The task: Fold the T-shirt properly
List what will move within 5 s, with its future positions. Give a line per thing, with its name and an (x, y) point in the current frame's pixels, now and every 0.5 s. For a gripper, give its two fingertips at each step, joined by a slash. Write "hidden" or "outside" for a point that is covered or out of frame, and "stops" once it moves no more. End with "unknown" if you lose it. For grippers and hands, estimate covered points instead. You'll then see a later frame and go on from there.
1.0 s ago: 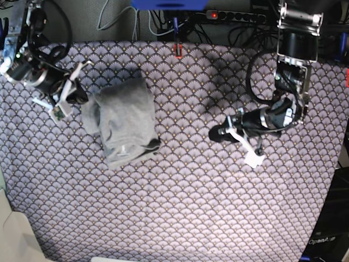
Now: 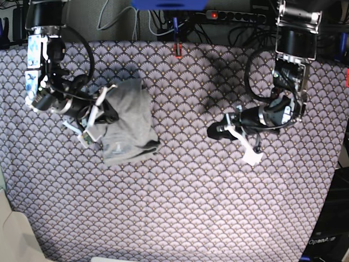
grey folded T-shirt: (125, 121) (127, 120) (127, 120) (127, 120) (125, 119) (123, 118) (125, 117) (135, 117) stops
robot's left gripper: (208, 135)/(208, 135) (208, 135)/(208, 135) (209, 131)/(209, 131) (208, 127)/(208, 127) (206, 131)/(206, 131) (177, 156)/(177, 156) (153, 150)/(153, 150) (159, 146)/(159, 146) (205, 136)/(205, 136) (257, 79)/(257, 79) (253, 30)/(253, 30)
robot's right gripper: (117, 119)/(116, 120) (125, 114)/(124, 114) (124, 115)/(124, 116) (124, 116)/(123, 116) (103, 128)/(102, 129) (62, 120)/(61, 121) (83, 102)/(82, 103) (111, 87)/(110, 88) (57, 88)/(56, 88) (41, 48)/(40, 49) (40, 8)/(39, 8)

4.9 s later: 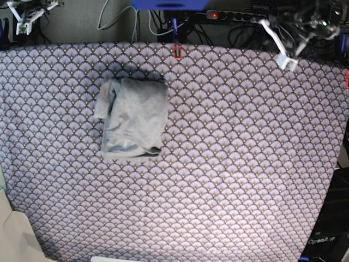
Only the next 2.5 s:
robot's left gripper: (256, 34)/(256, 34) outside outside (217, 8)/(217, 8) (216, 24)/(216, 24) unknown
robot's right gripper: (37, 19)/(36, 19) outside outside outside (101, 10)/(100, 10) unknown

